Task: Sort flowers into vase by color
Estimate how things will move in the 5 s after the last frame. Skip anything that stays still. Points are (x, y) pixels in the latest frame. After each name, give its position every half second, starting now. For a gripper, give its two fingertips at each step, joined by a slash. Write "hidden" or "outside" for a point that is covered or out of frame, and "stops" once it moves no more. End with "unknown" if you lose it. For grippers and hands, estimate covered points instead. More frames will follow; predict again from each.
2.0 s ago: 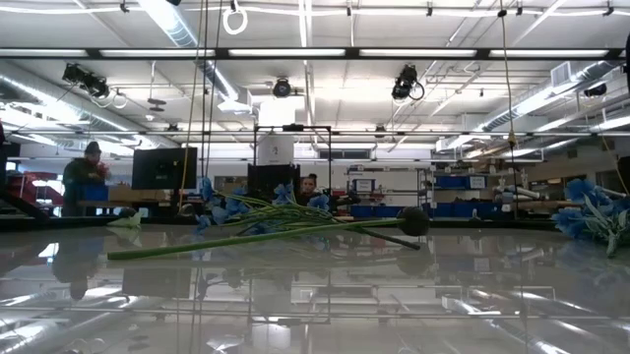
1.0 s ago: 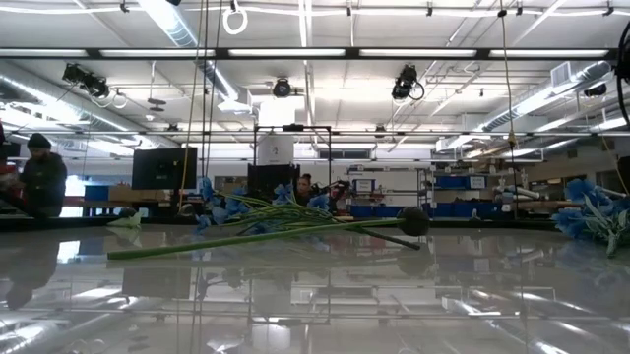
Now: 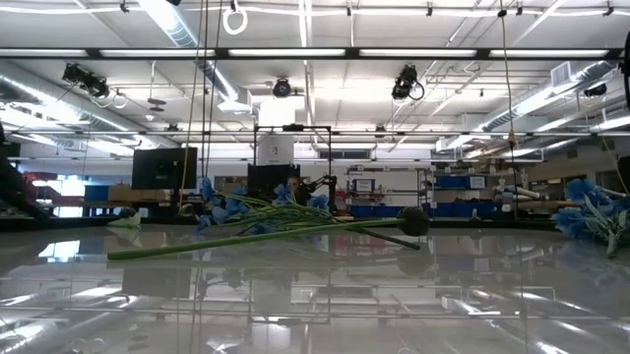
branching sprig of small blue flowers: (276, 211) (276, 211) (276, 211) (276, 211) (276, 211) (276, 211) (276, 211) (276, 211) (289, 214) (287, 137) (297, 52)
long-stemmed dark flower bud: (293, 233) (293, 233) (293, 233) (293, 233) (293, 233) (293, 233) (293, 233) (293, 233) (306, 235) (290, 196) (255, 195)
robot's left gripper: outside outside outside outside outside outside outside (210, 43)/(216, 34) (218, 60)/(224, 51) (232, 47)/(240, 34) (235, 37)/(243, 22)
robot's right gripper: outside outside outside outside outside (384, 39)/(397, 55) (319, 127)/(332, 141) (310, 193)/(325, 202) (329, 235)/(347, 240) (314, 164)/(316, 165) (311, 35)/(312, 36)

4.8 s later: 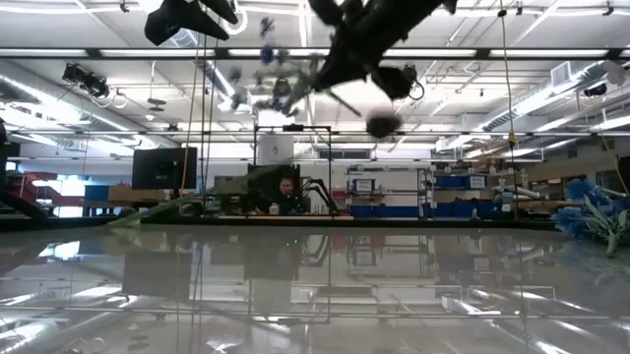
branching sprig of small blue flowers: (282, 79) (320, 12) hidden hidden hidden hidden hidden hidden hidden hidden hidden
long-stemmed dark flower bud: (276, 167) (224, 236) stops
robot's left gripper: (227, 38)/(235, 24) (269, 1)/outside outside outside outside outside outside outside outside outside outside
robot's right gripper: (314, 88)/(315, 90) outside outside outside outside outside outside outside outside outside outside

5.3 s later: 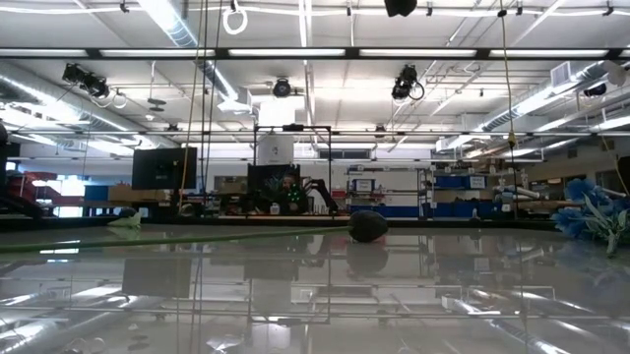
branching sprig of small blue flowers: hidden (106, 12) (84, 34) hidden hidden hidden hidden hidden hidden hidden hidden
robot's left gripper: outside outside (101, 8)/(101, 8) outside outside outside outside outside outside outside outside
robot's right gripper: outside outside outside outside/(343, 7) outside/(345, 11) (332, 1)/(339, 13) outside/(343, 9) outside/(345, 1) outside/(345, 1) outside/(344, 4) outside/(348, 12)

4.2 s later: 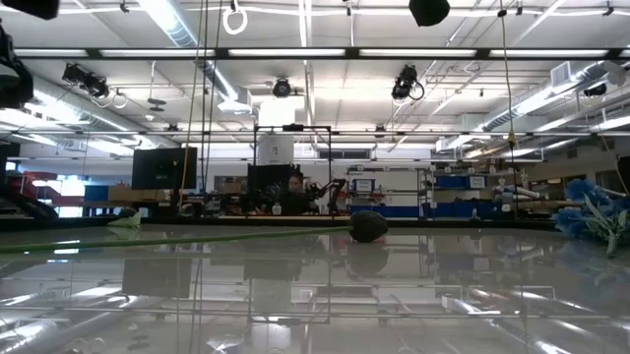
branching sprig of small blue flowers: hidden hidden hidden (69, 26) (47, 16) (79, 17) (85, 17) (80, 16) stops
robot's left gripper: outside outside outside outside (95, 73)/(101, 59) (125, 76)/(137, 62) (147, 124)/(164, 119) (138, 173)/(157, 174) (129, 209)/(158, 213) (133, 227)/(149, 229) (134, 229)/(139, 230)
robot's right gripper: outside/(345, 1) outside/(345, 5) outside/(346, 15) outside/(343, 17) outside/(343, 19) (333, 34)/(344, 51) (329, 36)/(339, 52) (343, 58)/(354, 72) (360, 86)/(372, 97) (366, 95)/(377, 104) (364, 91)/(375, 102)

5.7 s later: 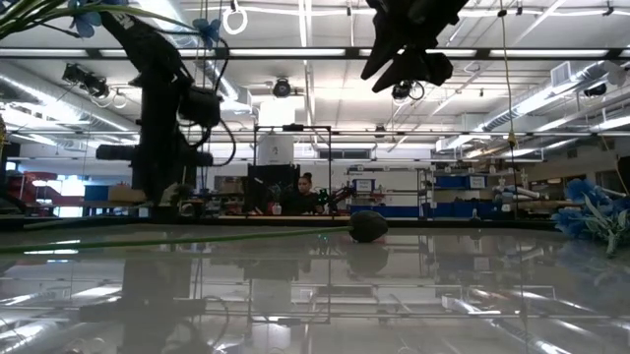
branching sprig of small blue flowers: (79, 16) (79, 16) (79, 16) (79, 16) (79, 16) (75, 16) (62, 21) (65, 20) (73, 20) stops
flower with pale green leaves: (136, 209) (158, 166) (181, 123) (203, 73) (163, 41) (103, 25) hidden hidden hidden hidden hidden
robot's left gripper: (155, 202)/(157, 202) (181, 150)/(182, 149) (197, 119)/(199, 118) (219, 60)/(221, 57) (190, 3)/outside outside outside outside outside outside outside
robot's right gripper: (365, 79)/(375, 92) (364, 80)/(375, 92) (363, 73)/(373, 86) (368, 68)/(379, 82) (340, 38)/(352, 57) outside outside outside outside outside outside

